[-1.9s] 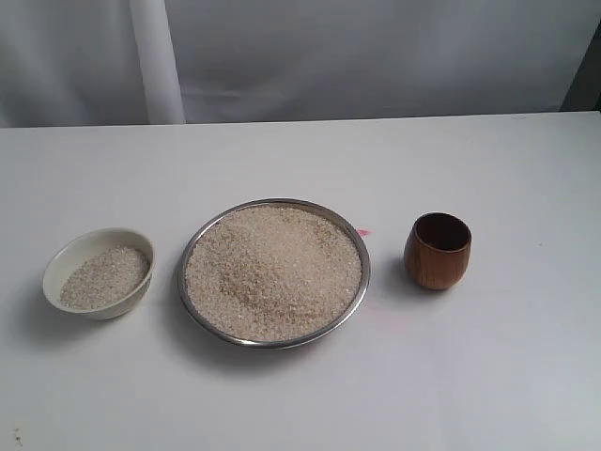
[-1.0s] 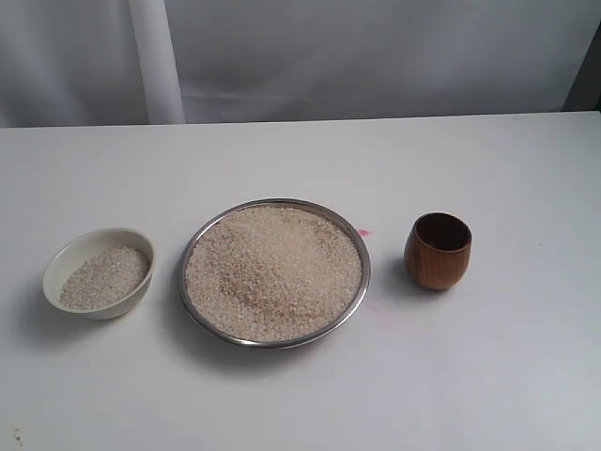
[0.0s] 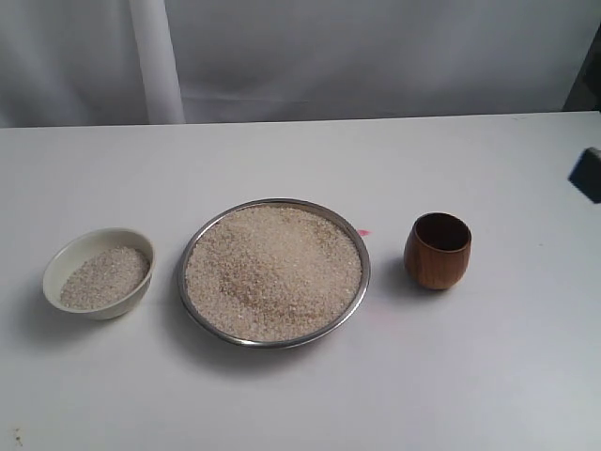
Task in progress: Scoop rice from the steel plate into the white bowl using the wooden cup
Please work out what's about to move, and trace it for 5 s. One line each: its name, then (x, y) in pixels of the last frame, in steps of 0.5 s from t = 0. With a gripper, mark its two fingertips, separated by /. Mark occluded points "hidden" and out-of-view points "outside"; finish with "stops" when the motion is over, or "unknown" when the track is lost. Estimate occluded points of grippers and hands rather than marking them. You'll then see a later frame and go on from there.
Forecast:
robot's right gripper: (592, 67)/(592, 67) (502, 179)/(502, 179) (482, 256)/(482, 256) (442, 289)/(506, 262) (431, 269)/(514, 254) (406, 263)/(483, 248) (392, 253)/(465, 239) (390, 247)/(463, 231) (380, 250)/(449, 234) (379, 241)/(448, 225) (384, 238)/(443, 224)

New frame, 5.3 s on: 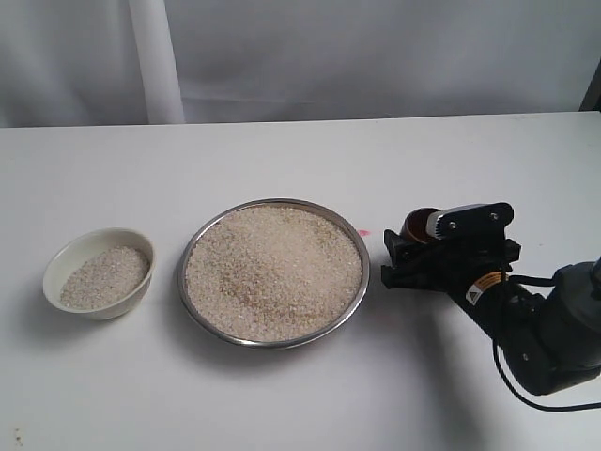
wooden cup: (430, 244) (433, 234) (451, 199) (473, 163) hidden hidden hidden hidden (321, 242) (300, 249) (291, 255)
robot's right gripper: (388, 237)/(439, 225) (387, 241)/(437, 225) (415, 207)/(465, 164) (389, 185)/(394, 114) (376, 211)/(349, 155) (352, 227)/(329, 173) (354, 252)/(329, 201) (348, 257)/(321, 208) (336, 271)/(310, 221) (303, 281)/(286, 227) (288, 298)/(279, 241)

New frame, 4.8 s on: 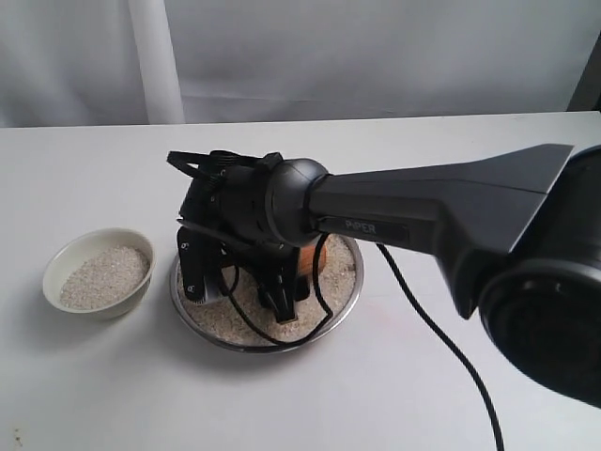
wooden cup: (293, 252) (288, 259) (269, 263) (256, 264) (255, 248) (253, 211) (218, 181) (191, 157) hidden (134, 190) (124, 182)
steel plate of rice: (267, 276) (264, 278) (250, 277) stops
robot's right gripper: (293, 292)/(280, 236) (283, 300)/(280, 243) (255, 300)/(261, 244) (234, 301)/(247, 245) (237, 283)/(257, 229) (226, 216)/(273, 173) (228, 224)/(268, 176) (144, 183)/(170, 118) (145, 217)/(135, 154) (135, 213)/(103, 156) (123, 205)/(82, 153)

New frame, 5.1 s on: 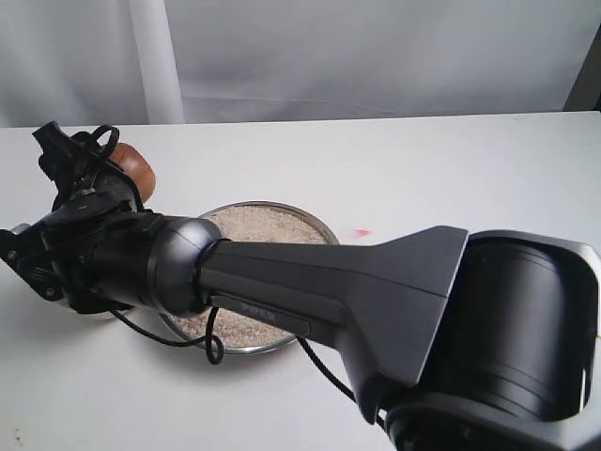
wooden cup: (121, 180) (112, 167) (111, 179) (103, 156) (158, 119) (227, 156) (297, 192) (284, 210) (270, 228) (264, 243) (257, 252)
robot's right gripper: (122, 201)/(79, 149) (118, 187)/(67, 139) (124, 192)/(65, 157) (124, 164)/(57, 135) (148, 144)/(151, 75) (298, 157)/(298, 92) (318, 224)/(296, 173) (307, 237)/(284, 189) (290, 256)/(265, 208) (268, 272)/(248, 220) (255, 287)/(244, 231)

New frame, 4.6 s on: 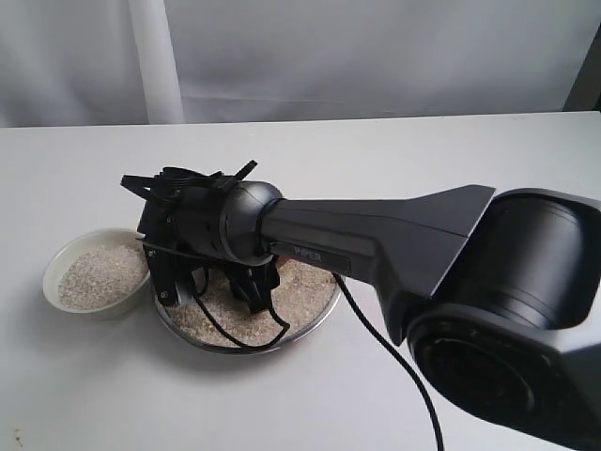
wooden cup: (262, 246) (256, 253) (249, 259) (247, 260) (250, 262) (236, 242) (181, 194) (143, 185) (129, 189) (118, 185) (110, 181)
robot's right gripper: (265, 276)/(246, 223) (254, 287)/(246, 232) (244, 292)/(242, 235) (223, 298)/(235, 240) (226, 275)/(254, 221) (226, 269)/(258, 217) (146, 203)/(162, 136) (132, 222)/(127, 159) (136, 222)/(106, 166) (121, 209)/(77, 158) (120, 201)/(68, 156)

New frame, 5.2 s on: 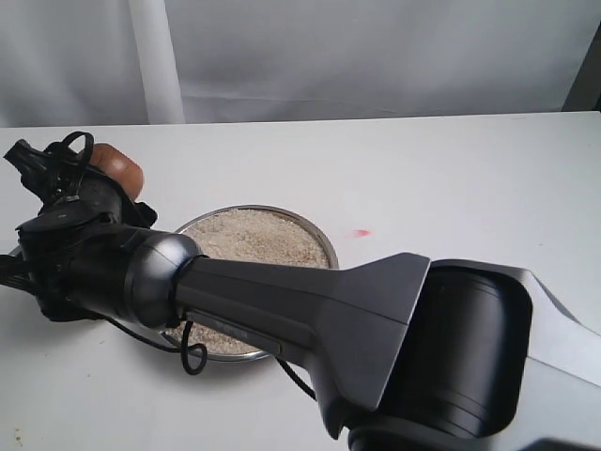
wooden cup: (108, 179) (103, 175) (120, 169) (130, 165) hidden hidden (301, 201) (291, 215) hidden hidden hidden
robot's right gripper: (122, 198)/(65, 158) (120, 192)/(59, 156) (112, 187)/(52, 148) (160, 127)/(163, 45) (313, 163)/(307, 95) (322, 213)/(305, 158) (311, 230)/(293, 177) (300, 240)/(280, 190) (296, 243)/(275, 194) (272, 265)/(247, 216) (262, 276)/(240, 224)

